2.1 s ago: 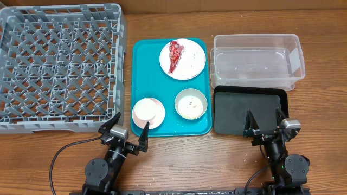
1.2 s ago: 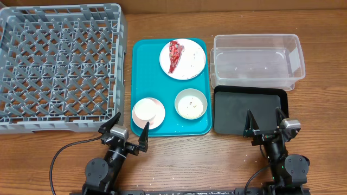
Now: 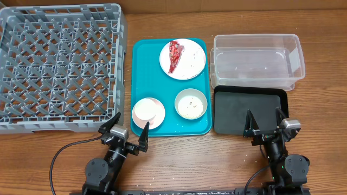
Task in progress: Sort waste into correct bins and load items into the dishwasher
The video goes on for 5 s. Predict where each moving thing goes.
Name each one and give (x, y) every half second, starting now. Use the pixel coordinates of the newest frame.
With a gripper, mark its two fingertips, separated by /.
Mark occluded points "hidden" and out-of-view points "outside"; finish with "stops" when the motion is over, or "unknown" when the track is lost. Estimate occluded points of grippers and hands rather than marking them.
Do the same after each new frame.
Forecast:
white cup: (145, 109) (145, 109) (145, 109) (145, 109) (145, 109) (145, 109) (145, 109) (145, 109) (146, 110) (152, 104) (173, 82)
robot's left gripper: (121, 113)/(148, 123) (121, 113)/(148, 123) (121, 113)/(148, 122) (121, 113)/(148, 123) (121, 114)/(147, 122) (108, 107)/(137, 113) (109, 90)/(142, 90) (97, 105)/(126, 93) (62, 129)/(91, 106) (64, 126)/(95, 107) (115, 78)/(136, 73)
robot's right gripper: (249, 111)/(277, 108) (249, 111)/(277, 108) (249, 111)/(277, 108) (249, 111)/(277, 108) (248, 111)/(276, 108) (246, 114)/(272, 105) (242, 81)/(269, 84) (188, 104)/(208, 100) (153, 108)/(169, 103) (159, 111)/(159, 111) (195, 71)/(195, 71)

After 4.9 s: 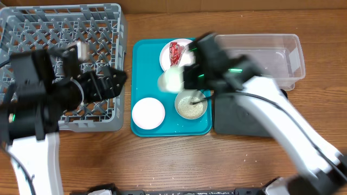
white cup: (173, 80) (175, 89) (170, 92) (169, 88) (163, 87) (129, 89) (88, 105) (71, 111) (72, 108) (69, 110) (69, 110)
robot's left gripper: (100, 82)/(126, 75) (148, 73)/(148, 72) (169, 85)/(167, 87) (169, 86)/(166, 90) (169, 87)/(167, 89) (132, 91)/(142, 86) (61, 112)/(74, 100) (58, 115)/(70, 103) (57, 115)/(75, 96) (54, 108)/(74, 90) (60, 111)/(85, 94)
robot's right gripper: (184, 81)/(184, 81) (188, 82)/(188, 82) (179, 83)/(179, 83) (177, 79)/(177, 79) (176, 79)/(179, 76) (189, 88)/(208, 70) (200, 105)/(221, 89) (200, 106)/(221, 90) (200, 107)/(222, 91) (202, 100)/(226, 88) (191, 71)/(208, 69)

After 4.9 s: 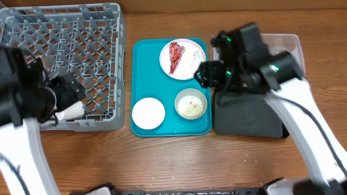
white paper napkin: (192, 61) (192, 61) (191, 63) (196, 44) (245, 51) hidden (250, 61) (251, 61) hidden hidden (254, 61)
white paper napkin: (194, 62) hidden (190, 65) (194, 55) (201, 60) (201, 60) hidden hidden (198, 62) hidden hidden
robot's left gripper: (60, 105)/(84, 89) (66, 125)/(96, 108) (76, 117)/(107, 109) stops
robot's right gripper: (196, 76)/(214, 74) (187, 61)/(202, 59) (194, 69)/(194, 69) (196, 45)/(196, 45) (241, 39)/(252, 40) (191, 51)/(209, 47) (189, 66)/(203, 62) (194, 68)/(194, 68) (194, 42)/(203, 41) (193, 63)/(205, 61) (198, 64)/(198, 64)

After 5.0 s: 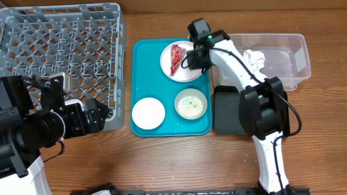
red wrapper: (177, 58) hidden hidden hidden (193, 36) (242, 33) (243, 64) hidden (243, 64) stops
robot's right gripper: (198, 64)/(198, 64) (239, 37)/(243, 38) (187, 48)/(205, 45) (173, 68)/(183, 66) (184, 60)/(184, 60) (249, 54)/(249, 54) (235, 66)/(250, 69) (176, 96)/(190, 93) (177, 109)/(188, 107) (180, 109)/(189, 107) (175, 106)/(184, 104)

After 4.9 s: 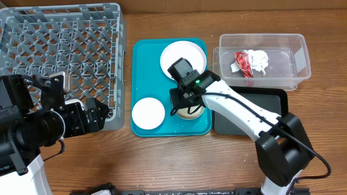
grey bowl: (189, 104) (189, 104) (186, 104) (185, 104) (186, 104) (187, 103) (189, 102) (192, 101) (194, 100) (199, 94) (220, 97)
white rice: (189, 107) (189, 107) (186, 108) (185, 107) (186, 107) (187, 107) (189, 105) (192, 104) (194, 103) (199, 97) (224, 104)
small white plate: (149, 113) (149, 113) (150, 113) (154, 115) stops
robot's right gripper: (175, 102)/(184, 101) (177, 110)/(185, 109) (166, 106)/(174, 103) (171, 113)/(178, 110) (169, 102)/(175, 99) (169, 100)/(175, 98) (175, 105)/(178, 103) (182, 105)/(182, 105) (182, 109)/(183, 109) (180, 97)/(180, 97) (217, 82)/(217, 83)

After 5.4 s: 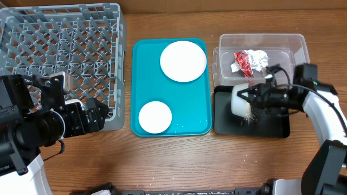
grey bowl: (240, 100) (244, 95) (244, 97) (244, 100) (240, 102) (225, 104) (198, 102) (187, 97) (187, 98) (187, 100) (187, 101)
robot's right gripper: (238, 95)/(238, 95) (246, 90)/(246, 90) (245, 92)/(245, 92) (244, 95)/(244, 95) (240, 99)/(240, 99) (229, 89)/(229, 89) (173, 119)/(173, 119) (172, 111)/(183, 102) (167, 103)/(190, 87) (187, 119)/(215, 96) (272, 115)/(315, 95)

